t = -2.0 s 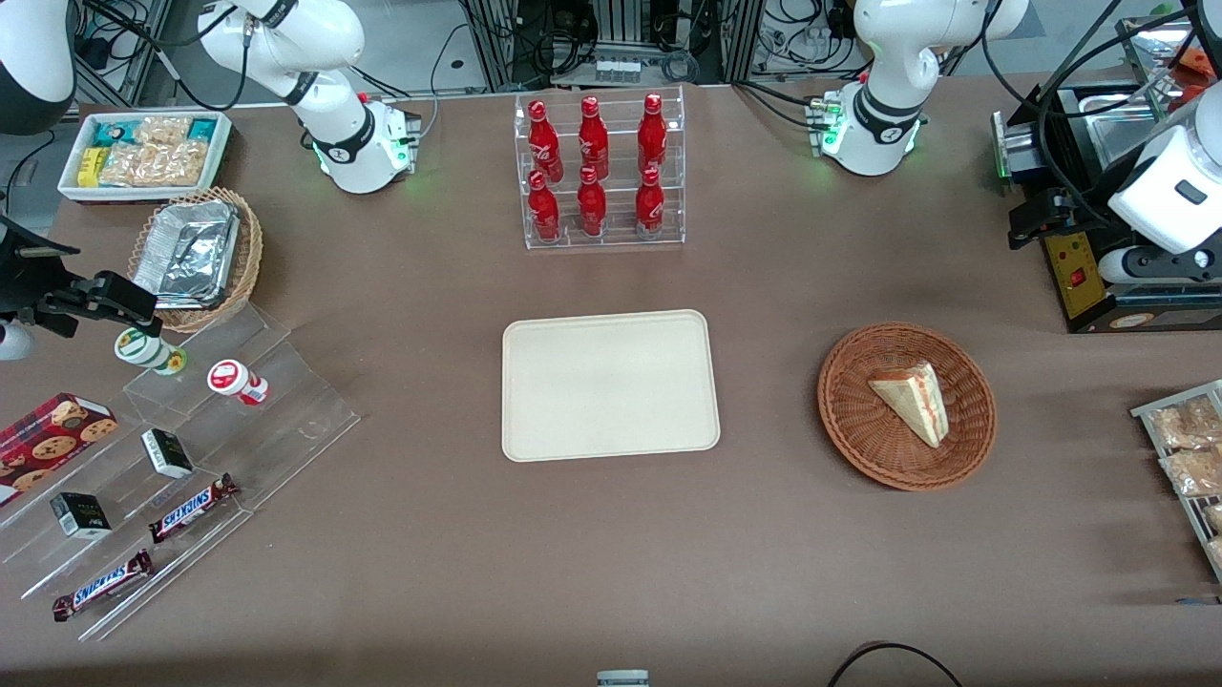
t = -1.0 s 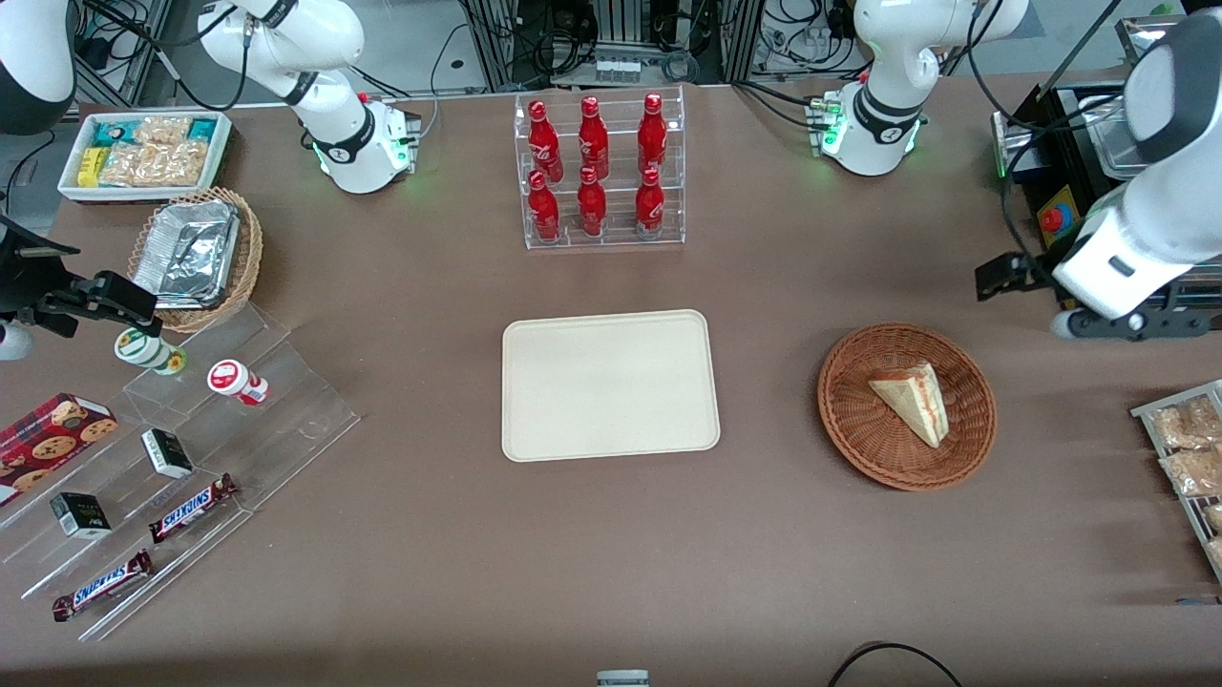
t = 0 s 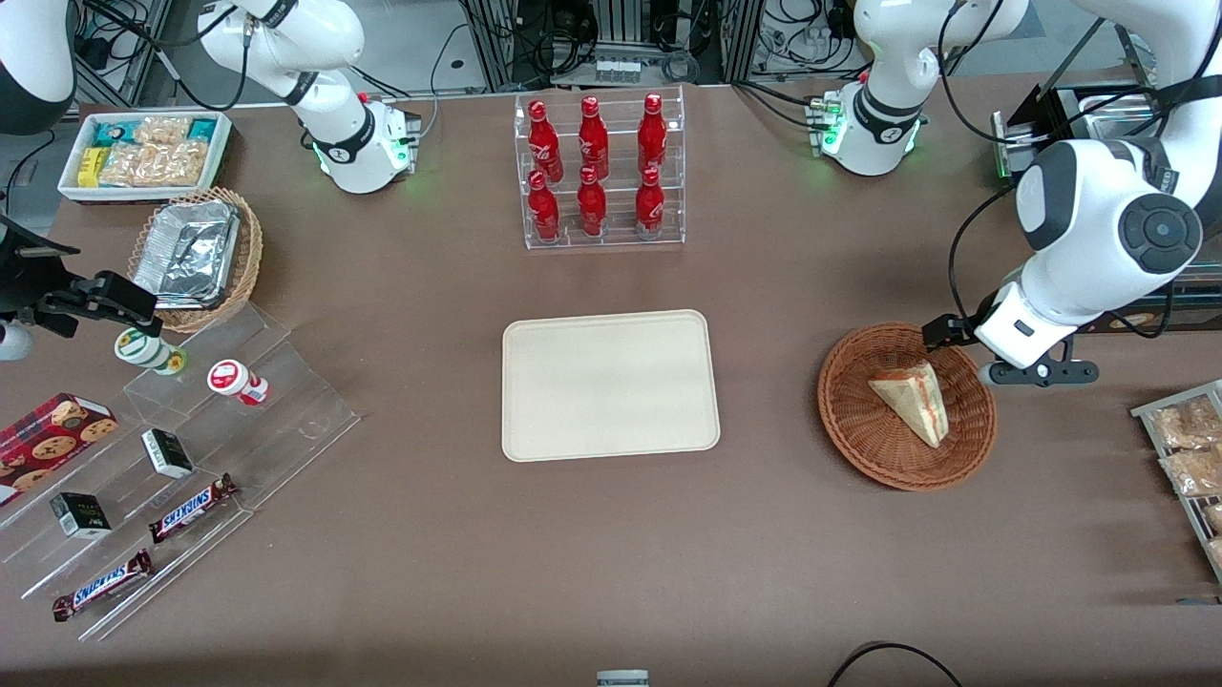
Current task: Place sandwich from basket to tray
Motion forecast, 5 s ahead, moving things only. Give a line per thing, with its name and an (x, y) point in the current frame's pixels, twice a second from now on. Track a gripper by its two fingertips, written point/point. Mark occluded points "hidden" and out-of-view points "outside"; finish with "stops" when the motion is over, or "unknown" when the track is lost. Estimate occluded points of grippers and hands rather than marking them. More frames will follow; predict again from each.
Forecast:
triangular sandwich: (915, 401) (915, 401) (915, 401) (915, 401) (915, 401) (915, 401) (884, 397) (853, 393) (808, 389) (721, 389) (647, 388)
gripper: (931, 347)/(992, 346) (921, 365)/(975, 351) (919, 388)/(960, 359) (904, 392)/(941, 360) (896, 394)/(932, 363) (891, 397)/(925, 367) (904, 389)/(917, 379) (896, 378)/(903, 373) (804, 361)/(812, 359) (709, 362)/(718, 361) (637, 356)/(645, 355)

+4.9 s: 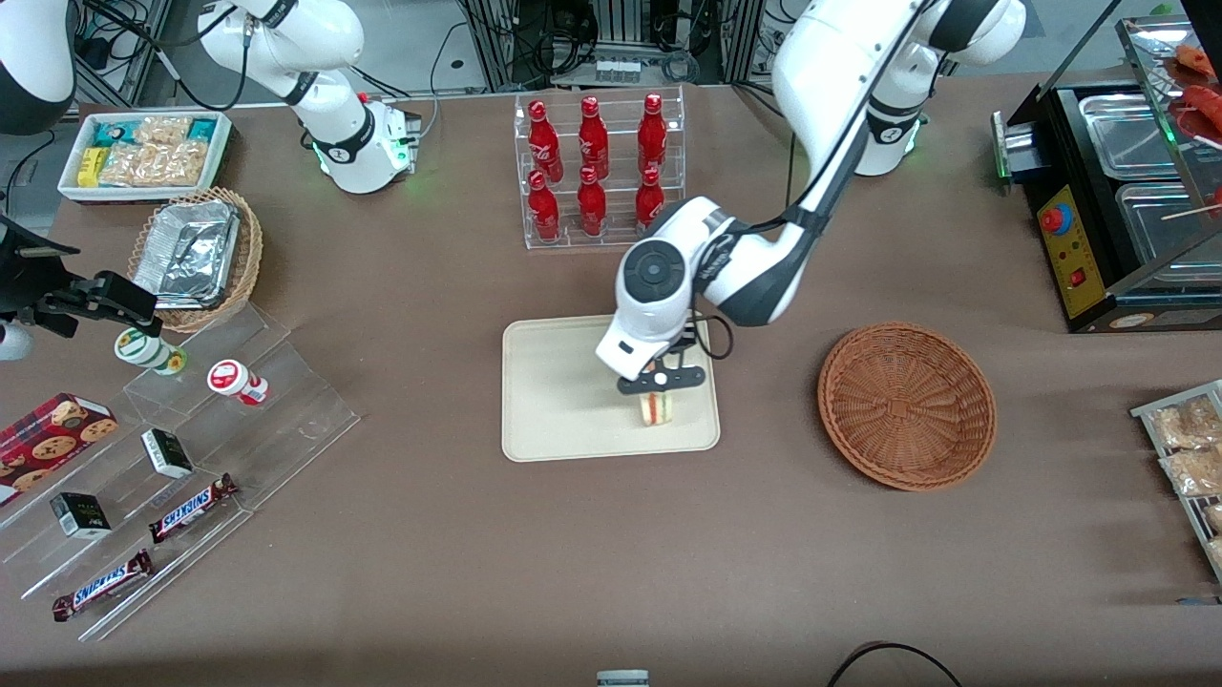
triangular sandwich: (653, 389) (625, 383) (611, 380) stops
gripper: (649, 357)/(657, 356) (613, 350)/(621, 349) (604, 351)/(612, 350) (603, 354)/(611, 353) (595, 356)/(620, 352) (582, 353)/(631, 341) (595, 328)/(650, 314) (648, 335)/(709, 322) (771, 329)/(839, 329) (896, 292)/(968, 300) (959, 262)/(1033, 272)

